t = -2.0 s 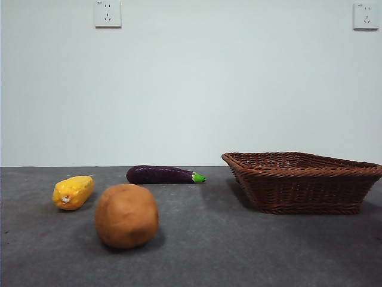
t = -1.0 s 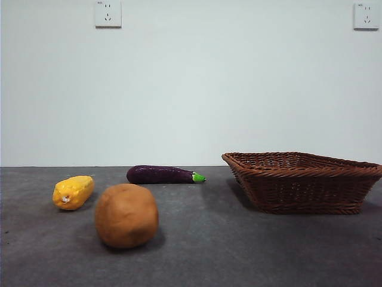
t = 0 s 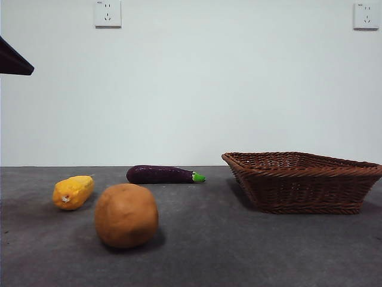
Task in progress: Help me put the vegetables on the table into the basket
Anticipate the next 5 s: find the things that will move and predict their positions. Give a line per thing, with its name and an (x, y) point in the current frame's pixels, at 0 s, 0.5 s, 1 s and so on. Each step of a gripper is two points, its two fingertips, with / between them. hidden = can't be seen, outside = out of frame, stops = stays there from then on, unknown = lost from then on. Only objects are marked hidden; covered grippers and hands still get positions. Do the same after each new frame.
yellow corn cob: (73, 193) (73, 193) (73, 193) (73, 193) (73, 193) (73, 193) (69, 193) (110, 132) (198, 47) (229, 68) (259, 88)
brown wicker basket: (303, 182) (303, 182) (303, 182) (303, 182) (310, 141) (315, 52) (318, 47) (319, 59) (306, 77) (286, 76) (302, 83)
left gripper: (31, 74)/(33, 68) (33, 73)/(36, 67) (30, 90)/(33, 85) (39, 124)/(42, 118) (42, 149)/(87, 132) (46, 185)/(101, 180) (47, 188)/(91, 189) (97, 134)/(127, 134) (183, 54)/(218, 41) (205, 75)/(249, 45) (149, 79)/(202, 45)
right gripper: outside (326, 101)/(381, 117) (312, 147)/(361, 162) (326, 179)/(332, 181) (344, 134)/(350, 135) (367, 40)/(373, 41) (373, 35)/(378, 35) (372, 47)/(377, 47) (350, 64)/(356, 63) (322, 63)/(329, 62) (342, 69)/(349, 68)

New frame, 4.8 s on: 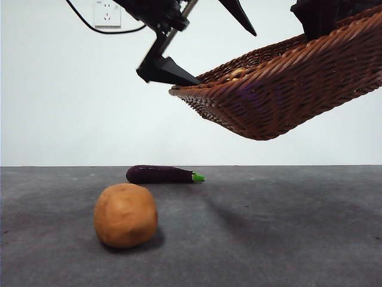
yellow corn cob: (237, 80) (285, 97) (292, 97) (298, 96) (298, 96) (291, 94) hidden hidden hidden hidden (293, 78)
brown potato: (126, 216) (126, 216) (126, 216) (126, 216) (116, 216) (139, 136) (185, 30) hidden (186, 78) (236, 73) (283, 67)
brown wicker basket: (286, 76) (320, 91) (323, 91) (324, 91) (324, 91) (320, 90) (290, 78) (226, 52) (254, 66) (295, 73) (325, 76)
left gripper: (200, 84)/(255, 35) (88, 75)/(139, 58) (84, 139)/(153, 124) (80, 194)/(163, 182) (77, 217)/(151, 210) (115, 147)/(169, 142) (166, 45)/(212, 26) (131, 55)/(178, 31) (103, 42)/(163, 27) (124, 101)/(154, 98) (146, 153)/(150, 161)
right gripper: (322, 63)/(329, 62) (366, 77)/(373, 75) (371, 79)/(377, 77) (375, 80)/(381, 79) (374, 80)/(380, 79) (370, 78)/(377, 77) (333, 67)/(340, 66) outside (298, 54)/(306, 53) (337, 62)/(344, 62) (372, 70)/(378, 70)

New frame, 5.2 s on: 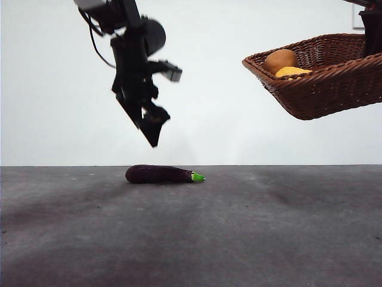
brown potato: (281, 63) (279, 62) (279, 62) (279, 65) (269, 90) (254, 103) hidden hidden hidden (254, 124) (253, 153)
purple eggplant: (165, 175) (165, 175) (165, 174) (168, 164) (193, 93) (234, 22) (243, 16) hidden hidden hidden hidden
brown wicker basket: (322, 74) (322, 74) (322, 74) (322, 77) (315, 96) (293, 94) (277, 75) (279, 59) (295, 73) (305, 124) (303, 168)
left gripper: (145, 136)/(155, 147) (146, 165)/(155, 178) (145, 174)/(149, 181) (149, 164)/(154, 171) (170, 95)/(184, 91) (209, 27)/(232, 15) (218, 25)/(253, 11) (214, 35)/(266, 14) outside outside outside
right gripper: (368, 69)/(374, 70) (365, 70)/(371, 71) (365, 70)/(371, 71) (365, 73)/(371, 74) (357, 88)/(363, 88) (328, 89)/(334, 89) (312, 75)/(318, 76) (315, 57)/(321, 58) (330, 69)/(336, 69) (337, 117)/(343, 117) (332, 165)/(338, 166)

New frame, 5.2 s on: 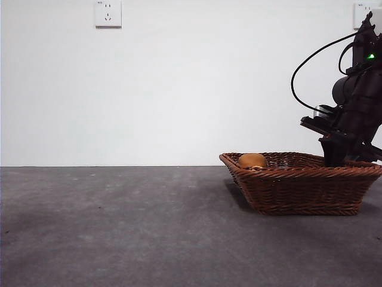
right gripper: (330, 182)/(336, 184) (335, 76)/(373, 83) outside outside outside outside (372, 33)/(377, 33) (345, 24)/(349, 24) (325, 13)/(328, 15) (323, 10)/(325, 12) outside

